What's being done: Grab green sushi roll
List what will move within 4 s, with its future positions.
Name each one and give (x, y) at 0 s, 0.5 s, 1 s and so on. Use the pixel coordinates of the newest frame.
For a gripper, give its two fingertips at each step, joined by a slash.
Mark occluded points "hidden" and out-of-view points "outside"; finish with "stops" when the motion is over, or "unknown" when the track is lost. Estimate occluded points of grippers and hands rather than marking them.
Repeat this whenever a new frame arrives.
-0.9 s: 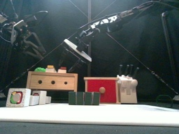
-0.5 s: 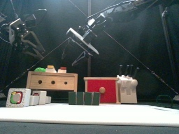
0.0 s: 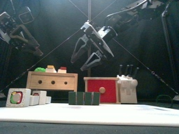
left gripper: (39, 46)/(42, 55) (38, 48)/(41, 57) (38, 51)/(41, 60) (39, 52)/(41, 60) (39, 53)/(41, 61) (39, 53)/(41, 62) (38, 55)/(40, 63) (38, 56)/(39, 64) (38, 57)/(39, 65)
right gripper: (72, 62)/(82, 70) (72, 61)/(82, 70) (74, 58)/(84, 69) (77, 58)/(87, 70) (78, 57)/(88, 68) (80, 54)/(91, 66) (82, 59)/(91, 67) (84, 66)/(92, 71) (85, 81)/(91, 83)

